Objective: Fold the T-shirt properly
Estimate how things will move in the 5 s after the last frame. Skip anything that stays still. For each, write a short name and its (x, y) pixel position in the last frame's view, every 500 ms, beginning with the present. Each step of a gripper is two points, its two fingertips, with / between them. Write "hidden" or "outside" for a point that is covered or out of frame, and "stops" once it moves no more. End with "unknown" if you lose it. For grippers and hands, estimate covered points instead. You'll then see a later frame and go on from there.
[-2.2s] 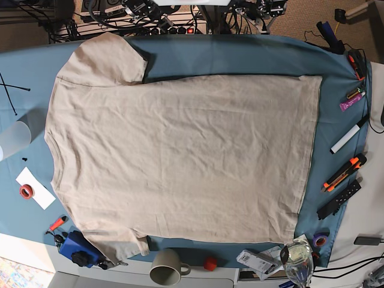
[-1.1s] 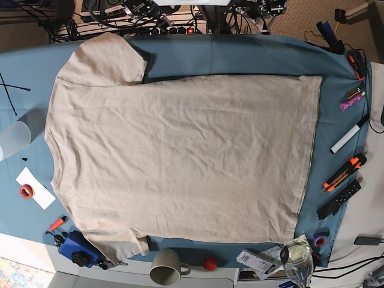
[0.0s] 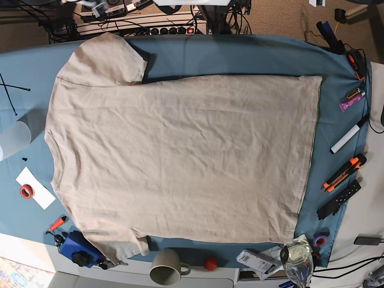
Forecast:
robot's left gripper: outside (298, 4)/(297, 4) (298, 19)/(298, 19) (298, 19)/(298, 19) (298, 19)/(298, 19) (298, 19)/(298, 19) (298, 19)/(298, 19) (298, 22)/(298, 22) (299, 26)/(298, 25) (299, 28)/(298, 28) (305, 55)/(292, 53)
robot's right gripper: outside (48, 26)/(47, 26) (35, 31)/(34, 31) (83, 40)/(75, 42) (84, 50)/(79, 51) (94, 37)/(82, 39) (95, 36)/(82, 38) (87, 43)/(73, 44) (92, 53)/(85, 51) (95, 45)/(89, 43) (113, 48)/(106, 47)

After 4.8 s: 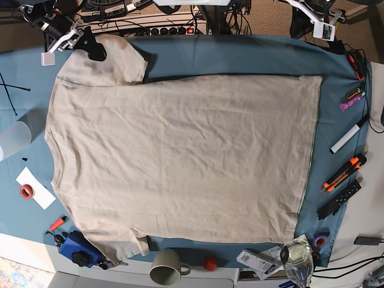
robot's left gripper: (294, 39)/(293, 39) (322, 76)/(309, 76) (323, 85)/(309, 88) (316, 92)/(303, 96) (292, 84)/(282, 88) (289, 86)/(288, 86) (320, 89)/(299, 94) (326, 79)/(310, 89) (311, 81)/(298, 89) (308, 84)/(295, 92) (294, 86)/(285, 91)
robot's right gripper: (112, 48)/(106, 47) (112, 48)/(106, 47) (112, 48)/(106, 47) (113, 48)/(106, 47) (113, 48)/(106, 47) (113, 42)/(111, 42) stops

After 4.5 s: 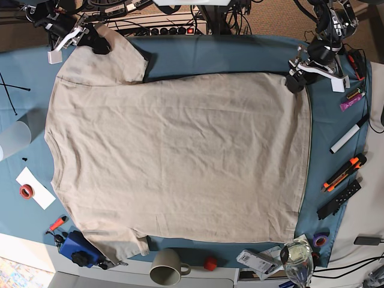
beige T-shirt: (173, 153) (173, 153) (172, 152) (173, 149) (178, 137) (182, 127) (183, 127) (183, 131) (181, 127) (182, 124) (181, 128)
robot's left gripper: (308, 84)/(295, 92) (294, 86)/(285, 91) (295, 88)/(294, 88) (313, 78)/(312, 79) (321, 63)/(320, 63) (337, 51)/(336, 51) (338, 57)/(337, 57) (342, 67)/(341, 67) (341, 65)/(340, 65) (337, 57)/(336, 57) (332, 64)/(331, 65)
robot's right gripper: (113, 42)/(111, 41) (113, 42)/(111, 41) (113, 42)/(112, 41) (97, 46)/(97, 46) (94, 28)/(94, 28) (79, 24)/(78, 24) (76, 46)/(76, 46) (90, 54)/(90, 54) (77, 36)/(76, 36) (77, 28)/(77, 28) (76, 41)/(76, 41)

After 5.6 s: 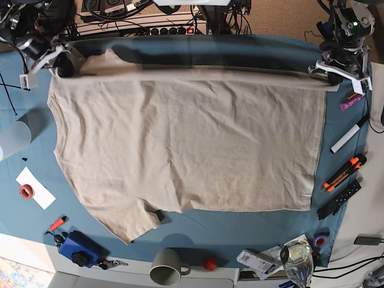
beige T-shirt: (180, 142) (180, 149) (179, 152) (179, 154) (179, 157) stops
robot's left gripper: (337, 84)/(336, 84) (335, 101)/(334, 101) (328, 124)/(327, 124) (331, 134)/(330, 134) (322, 143)/(321, 143) (321, 154)/(320, 154) (323, 157)/(316, 159) (325, 161)/(314, 164) (330, 155)/(315, 159) (341, 127)/(328, 133) (334, 128)/(321, 134)
robot's right gripper: (73, 68)/(72, 68) (72, 91)/(72, 91) (65, 105)/(64, 105) (69, 115)/(69, 115) (81, 132)/(80, 132) (76, 138)/(76, 138) (75, 141)/(74, 141) (71, 149)/(65, 149) (70, 149)/(64, 149) (71, 145)/(65, 145) (72, 140)/(66, 140)

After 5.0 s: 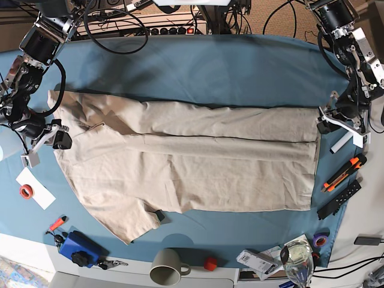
beige T-shirt: (178, 158) (178, 158) (178, 158) (178, 158) (178, 159) (179, 159) (179, 157) (178, 154) (175, 134) (175, 118) (176, 114)
robot's left gripper: (334, 128)/(321, 134) (315, 124)/(302, 130) (310, 124)/(297, 128) (311, 119)/(298, 123) (310, 119)/(298, 123) (305, 119)/(304, 119) (305, 118)/(304, 118) (306, 112)/(305, 112) (307, 88)/(306, 89) (310, 71)/(309, 71) (313, 67)/(311, 67)
robot's right gripper: (72, 140)/(66, 140) (69, 142)/(64, 142) (46, 121)/(37, 119) (54, 104)/(44, 101) (75, 104)/(66, 100) (83, 104)/(82, 103) (76, 101)/(75, 101) (73, 100)/(72, 100) (63, 88)/(62, 88) (64, 68)/(63, 68) (62, 69)/(61, 69)

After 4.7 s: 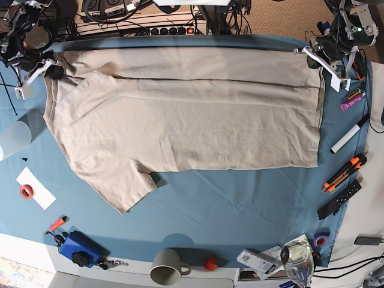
robot's left gripper: (313, 68)/(312, 68) (319, 66)/(309, 67) (330, 83)/(318, 83) (334, 103)/(322, 103) (330, 108)/(317, 107) (330, 107)/(317, 106) (330, 109)/(318, 108) (331, 113)/(318, 113) stops
robot's right gripper: (62, 69)/(61, 69) (64, 69)/(59, 69) (55, 76)/(49, 76) (27, 99)/(20, 98) (38, 126)/(25, 128) (47, 174)/(34, 173) (73, 157)/(61, 155) (74, 140)/(73, 140) (74, 126)/(73, 126) (72, 108)/(71, 108) (77, 98)/(71, 100)

